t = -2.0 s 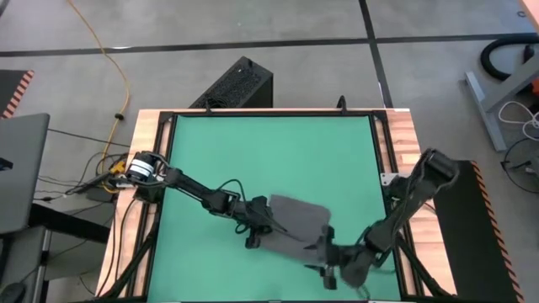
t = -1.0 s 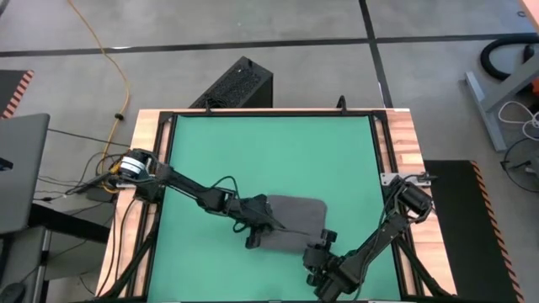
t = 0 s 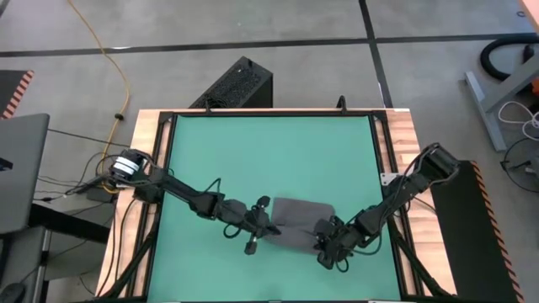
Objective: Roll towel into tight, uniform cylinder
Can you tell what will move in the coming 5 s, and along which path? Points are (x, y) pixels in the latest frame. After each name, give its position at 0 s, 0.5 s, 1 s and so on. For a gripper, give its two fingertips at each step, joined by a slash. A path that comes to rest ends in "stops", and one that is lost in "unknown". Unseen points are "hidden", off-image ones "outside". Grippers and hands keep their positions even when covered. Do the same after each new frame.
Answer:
grey towel: (299, 226) (296, 225) (295, 221) (293, 218) (289, 217) (285, 231) (281, 237) stops
robot's left gripper: (281, 233)/(281, 233) (282, 232)/(282, 232) (276, 224)/(276, 224) (272, 224)/(272, 224) (270, 227)/(270, 227) (269, 237)/(269, 237) (268, 258)/(268, 258) (266, 253)/(265, 255) (269, 243)/(265, 258) (265, 242)/(263, 256) (263, 249)/(263, 251)
robot's right gripper: (316, 246)/(316, 244) (312, 241)/(313, 239) (314, 237)/(317, 227) (312, 248)/(311, 233) (309, 239)/(309, 226) (308, 244)/(308, 242) (301, 252)/(301, 250) (297, 246)/(297, 244) (296, 244)/(296, 243) (295, 244)/(295, 242) (297, 241)/(297, 239)

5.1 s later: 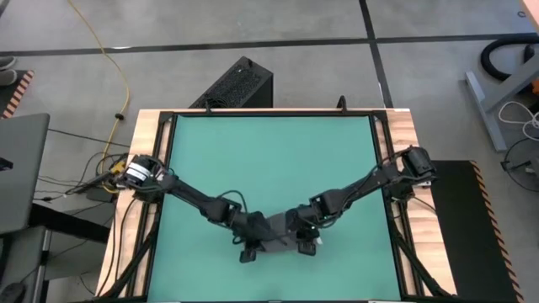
grey towel: (280, 233) (280, 232) (279, 231) (277, 232) (274, 232) (271, 233) (273, 231) (274, 229) (274, 227) (268, 227) (266, 227)
robot's left gripper: (261, 249)/(261, 251) (258, 249)/(258, 251) (260, 246)/(260, 248) (260, 246)/(260, 248) (258, 247)/(257, 252) (249, 242)/(247, 248) (263, 238)/(262, 245) (262, 232)/(261, 239) (255, 234)/(255, 237) (251, 233)/(251, 234) (250, 232)/(250, 232)
robot's right gripper: (297, 242)/(297, 239) (302, 236)/(302, 225) (298, 250)/(296, 237) (295, 242)/(296, 229) (295, 241)/(295, 239) (294, 242)/(294, 240) (293, 235)/(293, 233) (292, 233)/(292, 226) (298, 233)/(296, 221) (288, 233)/(287, 221) (287, 227)/(287, 222)

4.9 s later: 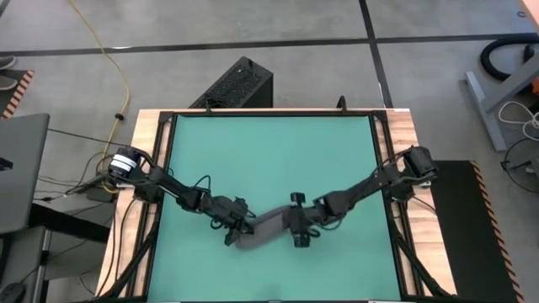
grey towel: (266, 227) (264, 224) (266, 224) (267, 224) (268, 225) (257, 231) (249, 233) (245, 228) (241, 224) (232, 223) (222, 223)
robot's left gripper: (250, 234)/(250, 234) (251, 222)/(251, 222) (242, 217)/(242, 217) (251, 214)/(251, 217) (249, 227)/(249, 227) (238, 243)/(238, 243) (233, 234)/(233, 234) (235, 218)/(235, 218) (248, 212)/(248, 212) (230, 216)/(230, 216) (220, 208)/(220, 208)
robot's right gripper: (287, 228)/(286, 219) (286, 220)/(286, 219) (287, 218)/(287, 217) (283, 220)/(284, 218) (279, 210)/(280, 200) (285, 231)/(288, 222) (274, 217)/(275, 209) (260, 196)/(260, 190) (265, 205)/(264, 193) (294, 200)/(296, 185) (307, 212)/(308, 197)

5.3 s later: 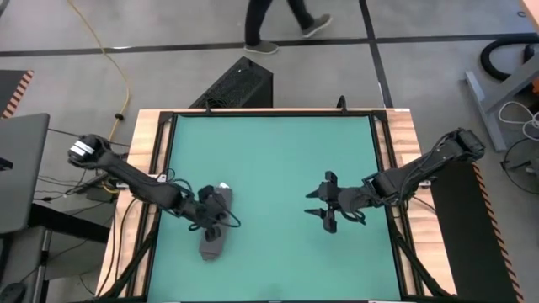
grey towel: (216, 223) (208, 229) (200, 237) stops
robot's left gripper: (227, 216)/(227, 216) (217, 230)/(217, 230) (219, 234)/(219, 234) (219, 219)/(219, 219) (216, 215)/(216, 215) (226, 184)/(226, 184) (210, 175)/(210, 175) (206, 180)/(206, 180) (210, 183)/(210, 183) stops
robot's right gripper: (305, 211)/(307, 197) (306, 215)/(307, 201) (308, 221)/(308, 206) (308, 225)/(308, 210) (306, 220)/(307, 206) (310, 179)/(313, 165) (323, 172)/(323, 171) (329, 177)/(329, 177) stops

